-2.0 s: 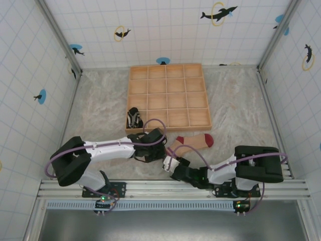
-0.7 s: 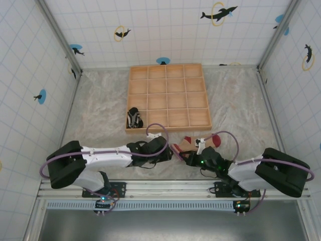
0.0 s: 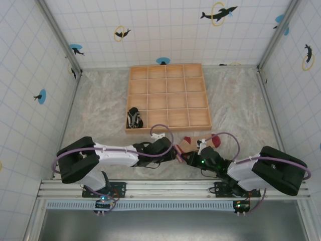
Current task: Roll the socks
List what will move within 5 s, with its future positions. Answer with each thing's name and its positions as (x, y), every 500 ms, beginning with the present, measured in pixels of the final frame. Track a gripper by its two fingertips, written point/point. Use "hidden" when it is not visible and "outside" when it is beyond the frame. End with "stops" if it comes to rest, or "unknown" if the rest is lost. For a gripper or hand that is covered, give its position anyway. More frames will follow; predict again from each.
tan sock with red toe and heel: (197, 144) (197, 144) (195, 145) (190, 147) (187, 148) (187, 148) (185, 147) (185, 147) (189, 148) (193, 149) (197, 150)
robot's left gripper: (168, 154)/(176, 152) (174, 151)/(178, 149) (173, 150)/(174, 150) (164, 154)/(165, 153) (164, 154)/(165, 153) (164, 154)/(165, 154) (160, 155)/(165, 152) (157, 153)/(169, 148) (162, 154)/(170, 151) (166, 154)/(173, 152) (170, 153)/(177, 151)
robot's right gripper: (182, 155)/(183, 155) (182, 155)/(183, 155) (179, 156)/(185, 156) (175, 168)/(182, 158) (167, 169)/(172, 158) (168, 165)/(173, 158) (169, 158)/(169, 157) (170, 159)/(171, 158) (176, 158)/(176, 158) (178, 155)/(178, 155) (185, 154)/(186, 154)

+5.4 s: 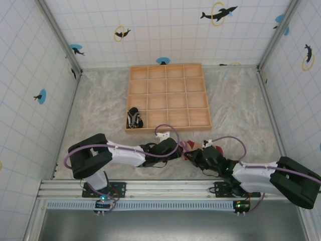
tan sock with red toe and heel: (200, 151) (203, 152) (204, 152) (189, 153) (177, 155) (177, 154) (178, 151) (178, 150) (179, 149) (182, 149) (182, 149)
robot's left gripper: (175, 151)/(182, 149) (182, 148)/(189, 146) (187, 148)/(187, 148) (171, 150)/(172, 149) (156, 152)/(157, 152) (156, 153)/(157, 153) (159, 153)/(160, 153) (159, 155)/(160, 155) (160, 155)/(161, 155) (166, 156)/(167, 155) (166, 155)/(167, 155)
robot's right gripper: (186, 154)/(186, 154) (187, 152)/(188, 152) (187, 152)/(188, 153) (186, 152)/(193, 154) (191, 149)/(201, 150) (192, 155)/(195, 155) (192, 144)/(193, 144) (183, 137)/(191, 136) (180, 159)/(189, 150) (175, 166)/(182, 155) (172, 167)/(177, 157)

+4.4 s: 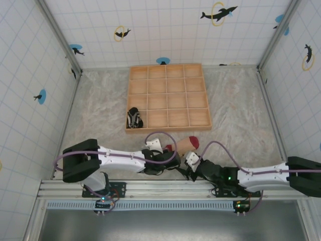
tan sock with red toe and heel: (182, 149) (182, 149) (182, 149) (182, 149) (183, 148) (184, 147) (185, 147) (186, 146) (179, 148) (175, 149) (174, 149)
robot's left gripper: (165, 156)/(166, 155) (166, 155)/(167, 155) (166, 155)/(167, 155) (165, 156)/(167, 155) (160, 157)/(172, 151) (159, 154)/(168, 149) (165, 155)/(173, 152) (171, 152)/(174, 151) (165, 152)/(167, 151) (158, 155)/(159, 154) (159, 155)/(160, 154)
robot's right gripper: (176, 167)/(183, 155) (173, 167)/(179, 157) (169, 165)/(175, 157) (170, 160)/(171, 159) (172, 159)/(173, 159) (179, 157)/(179, 157) (179, 156)/(179, 157) (179, 156)/(180, 156) (176, 158)/(185, 156) (172, 167)/(180, 156) (160, 168)/(166, 157)

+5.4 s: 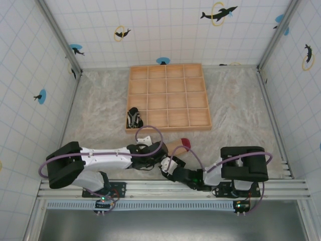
tan sock with red toe and heel: (174, 149) (174, 148) (175, 148) (181, 148) (185, 148) (187, 148) (187, 148) (187, 148) (189, 148) (185, 151) (180, 153)
robot's left gripper: (159, 155)/(160, 154) (158, 155)/(160, 154) (155, 155)/(166, 149) (159, 153)/(166, 150) (165, 154)/(172, 151) (168, 151)/(175, 148) (169, 150)/(177, 147) (171, 150)/(177, 147) (176, 147)/(177, 147) (172, 148)/(174, 147) (163, 151)/(165, 151)
robot's right gripper: (160, 165)/(166, 156) (162, 160)/(165, 156) (166, 156)/(167, 155) (174, 154)/(175, 154) (177, 153)/(178, 154) (178, 152)/(178, 153) (178, 152)/(178, 152) (178, 152)/(178, 152) (179, 151)/(180, 152) (183, 149)/(191, 149) (191, 151)/(198, 151)

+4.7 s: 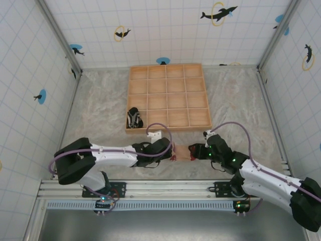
tan sock with red toe and heel: (182, 153) (179, 153) (177, 152) (174, 150) (169, 151) (169, 149) (173, 149) (175, 149) (175, 149) (177, 149) (181, 149)
robot's left gripper: (168, 150)/(169, 149) (163, 152)/(164, 151) (165, 155)/(166, 154) (162, 159)/(164, 158) (160, 159)/(161, 158) (158, 157)/(160, 156) (163, 157)/(165, 156) (164, 157)/(166, 156) (164, 157)/(166, 156) (160, 157)/(169, 151) (163, 155)/(171, 151)
robot's right gripper: (189, 147)/(198, 147) (188, 152)/(193, 152) (183, 146)/(183, 146) (173, 137)/(174, 137) (170, 140)/(180, 135) (177, 163)/(185, 152) (174, 166)/(179, 156) (167, 165)/(172, 156) (169, 161)/(170, 159) (172, 159)/(174, 158) (177, 155)/(179, 155)

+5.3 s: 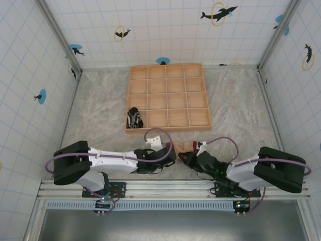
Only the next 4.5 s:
tan sock with red toe and heel: (183, 149) (187, 148) (188, 148) (189, 148) (185, 148) (168, 148) (165, 149) (167, 151) stops
robot's left gripper: (166, 153)/(173, 150) (173, 152)/(180, 150) (175, 151)/(183, 148) (179, 149)/(184, 147) (178, 148)/(179, 147) (155, 149)/(156, 149) (159, 153)/(160, 152) stops
robot's right gripper: (180, 154)/(181, 155) (183, 153)/(184, 154) (184, 152)/(185, 153) (184, 152)/(185, 153) (182, 153)/(184, 154) (172, 156)/(179, 154) (169, 166)/(176, 155) (166, 168)/(173, 155) (162, 164)/(169, 153) (162, 159)/(166, 155)

